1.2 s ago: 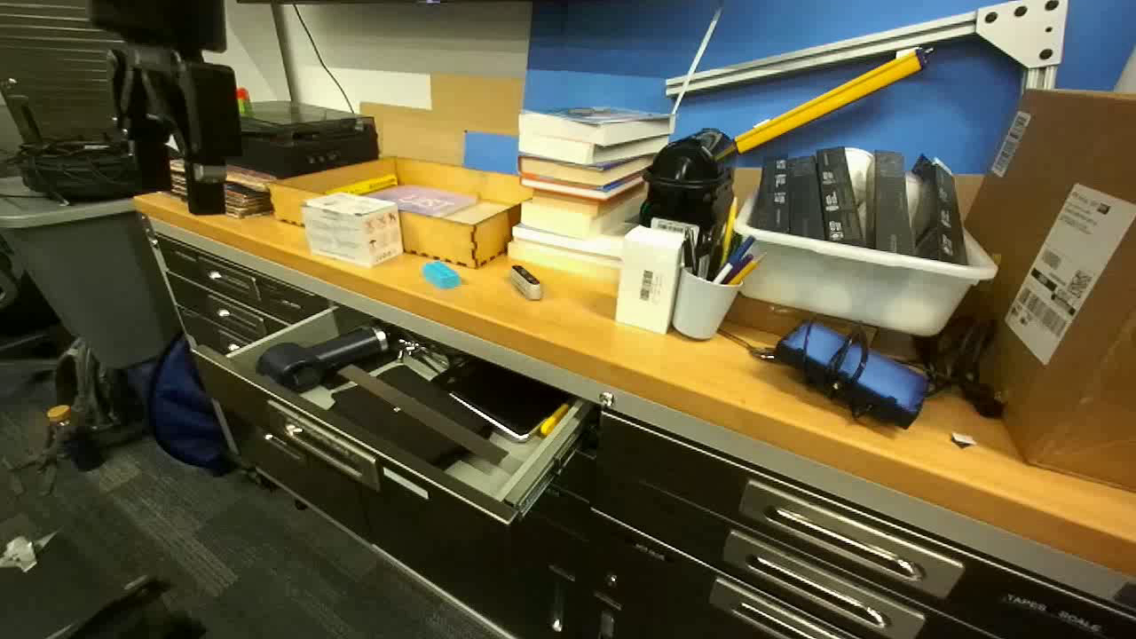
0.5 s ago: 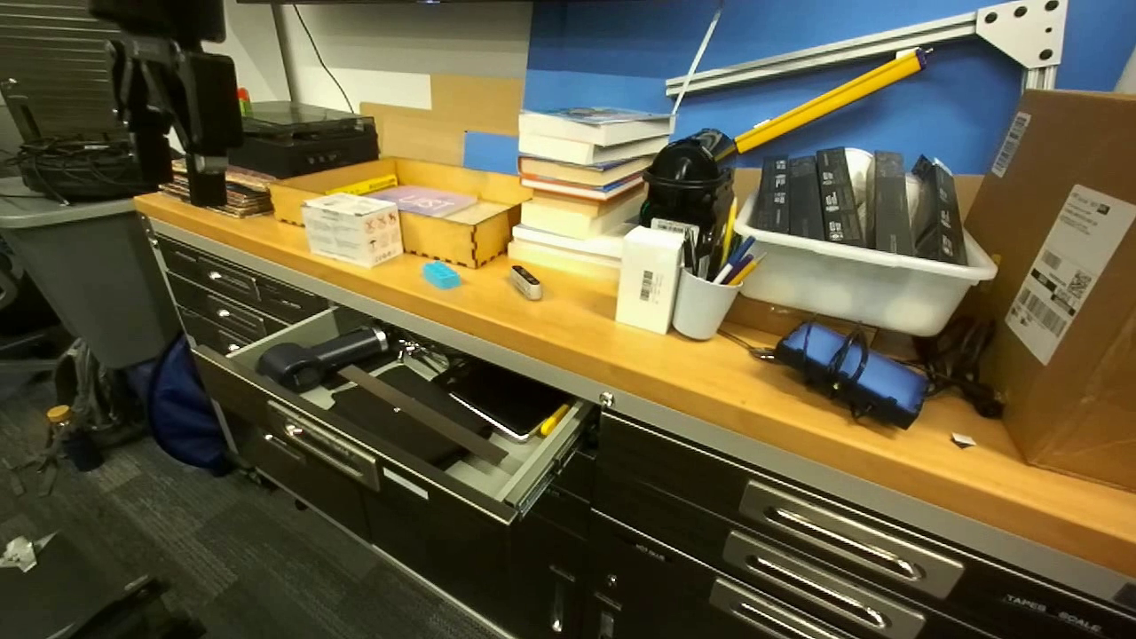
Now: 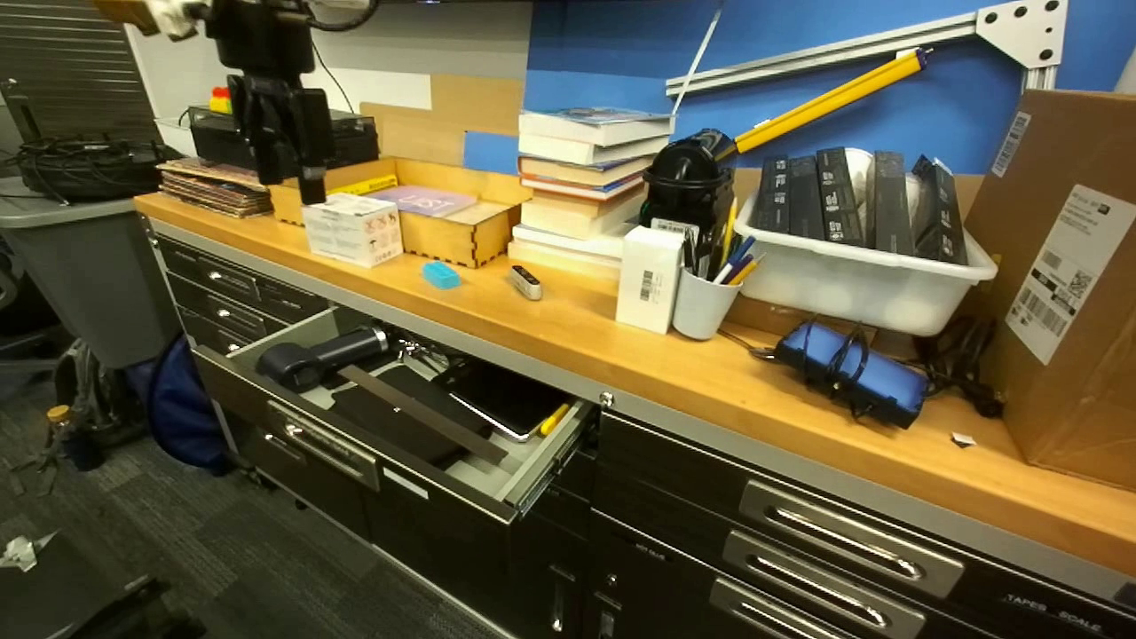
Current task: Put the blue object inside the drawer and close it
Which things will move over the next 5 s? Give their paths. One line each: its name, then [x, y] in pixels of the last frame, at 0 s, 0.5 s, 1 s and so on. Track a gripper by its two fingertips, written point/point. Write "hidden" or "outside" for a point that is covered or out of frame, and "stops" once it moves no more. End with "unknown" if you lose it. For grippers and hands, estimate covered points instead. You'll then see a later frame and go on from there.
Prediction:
small light blue block: [440, 275] [440, 275] [440, 275] [440, 275] [440, 275] [434, 274] [413, 276] [407, 325] [401, 374] [398, 406] [399, 404]
gripper: [316, 203]/[276, 186] [412, 237]/[383, 220] [454, 262]/[430, 244] [463, 274]/[440, 257] [458, 285]/[436, 268] [451, 288]/[435, 274] [422, 286]/[407, 271] [394, 352]/[385, 333] [400, 415]/[397, 390] [394, 401]/[392, 369] [325, 424]/[320, 388]

